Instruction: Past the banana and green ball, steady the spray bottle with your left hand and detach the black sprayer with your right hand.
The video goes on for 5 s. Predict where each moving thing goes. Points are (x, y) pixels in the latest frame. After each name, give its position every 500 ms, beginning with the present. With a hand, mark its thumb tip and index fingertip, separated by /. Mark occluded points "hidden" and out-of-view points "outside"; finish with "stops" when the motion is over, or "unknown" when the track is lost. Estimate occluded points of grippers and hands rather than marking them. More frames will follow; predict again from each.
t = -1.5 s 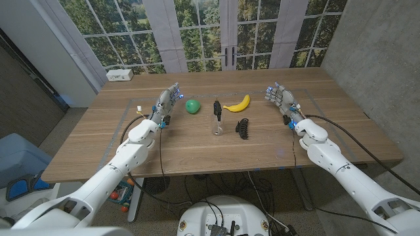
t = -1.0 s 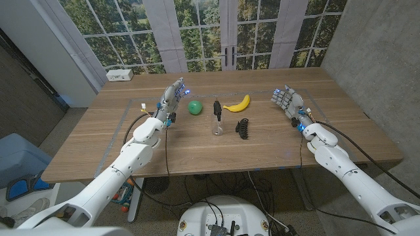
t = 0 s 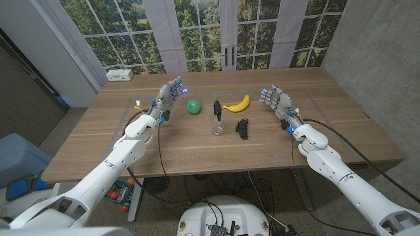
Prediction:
right robot hand: (272, 85)/(263, 91) (266, 86)/(258, 93) (259, 87)/(252, 94) (251, 95)/(247, 96) (243, 102)/(243, 98) (234, 110)/(238, 100) (230, 116)/(235, 103) (226, 120)/(231, 105) (221, 122)/(225, 106) (217, 122)/(222, 107) (213, 122)/(219, 108)

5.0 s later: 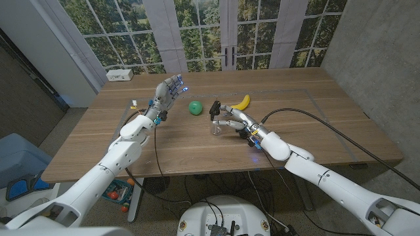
clear plastic bottle: (217, 126) (216, 126) (216, 125) (217, 124) (221, 121) (225, 118) (228, 116) (231, 114) (233, 112) stops
black sprayer head: (215, 109) (215, 108) (215, 108) (215, 107) (215, 102) (216, 97) stops
left robot hand: (173, 81)/(180, 75) (173, 81)/(180, 75) (173, 81)/(180, 75) (173, 81)/(180, 75) (177, 80)/(183, 74) (182, 79)/(186, 74) (189, 79)/(194, 76) (196, 80)/(202, 78) (202, 83)/(207, 82) (205, 88)/(211, 86) (207, 96)/(213, 93)
right robot hand: (213, 122)/(219, 108) (214, 123)/(219, 109) (215, 124)/(219, 110) (215, 124)/(218, 111) (215, 120)/(221, 109) (215, 116)/(224, 105) (218, 114)/(226, 104) (220, 113)/(228, 103) stops

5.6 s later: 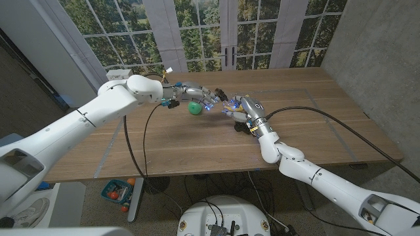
clear plastic bottle: (235, 110) (234, 110) (234, 111) (236, 106) (238, 103) (239, 102) (241, 103) (241, 104) (240, 104) (243, 101) (245, 99)
black sprayer head: (219, 96) (217, 97) (214, 98) (213, 95) (215, 92) (217, 92) (225, 89) (226, 91) (226, 91) (230, 86) (234, 82)
left robot hand: (213, 103)/(219, 99) (215, 101)/(221, 93) (217, 99)/(224, 88) (220, 86)/(219, 77) (211, 85)/(219, 83) (213, 90)/(220, 86) (217, 91)/(223, 87) (222, 93)/(230, 89) (223, 92)/(229, 84) (223, 88)/(230, 68) (222, 85)/(227, 61)
right robot hand: (224, 112)/(231, 100) (223, 113)/(231, 101) (222, 114)/(232, 101) (224, 108)/(232, 97) (224, 106)/(235, 94) (226, 104)/(236, 92) (228, 105)/(239, 93) (227, 106)/(237, 95) (227, 106)/(237, 94) (230, 102)/(242, 91) (234, 98)/(245, 89)

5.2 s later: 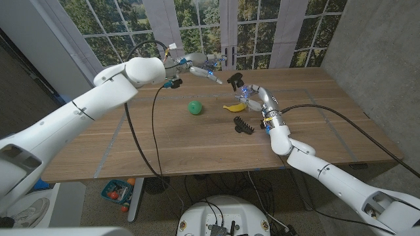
clear plastic bottle: (246, 98) (245, 98) (244, 98) (244, 97) (247, 94) (254, 90) (260, 86) (258, 87) (255, 89) (251, 94) (247, 98)
black sprayer head: (236, 81) (234, 81) (231, 82) (229, 82) (231, 78) (239, 72) (248, 68) (245, 69) (242, 72) (239, 78) (232, 83)
left robot hand: (222, 83)/(226, 58) (225, 81)/(229, 67) (228, 79)/(232, 76) (225, 77)/(231, 73) (222, 70)/(230, 67) (219, 67)/(226, 64) (217, 77)/(225, 65) (221, 83)/(230, 69) (227, 86)/(236, 75) (230, 90)/(240, 78) (228, 89)/(238, 73)
right robot hand: (236, 96)/(247, 88) (234, 98)/(245, 88) (232, 99)/(243, 88) (231, 99)/(243, 87) (234, 95)/(245, 84) (240, 90)/(251, 80) (247, 85)/(259, 76) (245, 86)/(257, 77) (242, 89)/(253, 79) (238, 94)/(250, 83) (235, 99)/(247, 87)

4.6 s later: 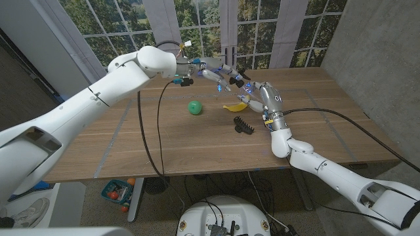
left robot hand: (230, 90)/(241, 78) (227, 88)/(238, 72) (226, 90)/(227, 73) (227, 90)/(235, 77) (229, 90)/(242, 80) (229, 84)/(239, 66) (227, 86)/(231, 64) (228, 84)/(231, 65) (232, 79)/(234, 68) (233, 79)/(235, 70) (232, 80)/(234, 72)

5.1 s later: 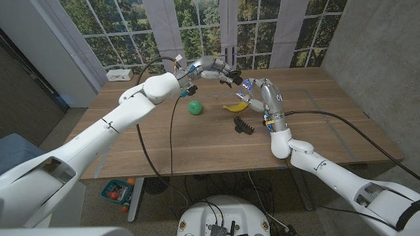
clear plastic bottle: (249, 92) (248, 91) (246, 88) (248, 86) stops
black sprayer head: (234, 77) (233, 76) (231, 71) (232, 69) (233, 69) (232, 68) (231, 66) (228, 68) (226, 69) (226, 69) (230, 71)
left robot hand: (232, 81)/(234, 72) (231, 78)/(232, 69) (228, 72)/(230, 64) (220, 62)/(224, 56) (218, 59)/(221, 52) (223, 64)/(223, 54) (227, 68)/(225, 56) (226, 70)/(225, 60) (227, 71)/(224, 63) (226, 71)/(224, 64) (232, 77)/(223, 68)

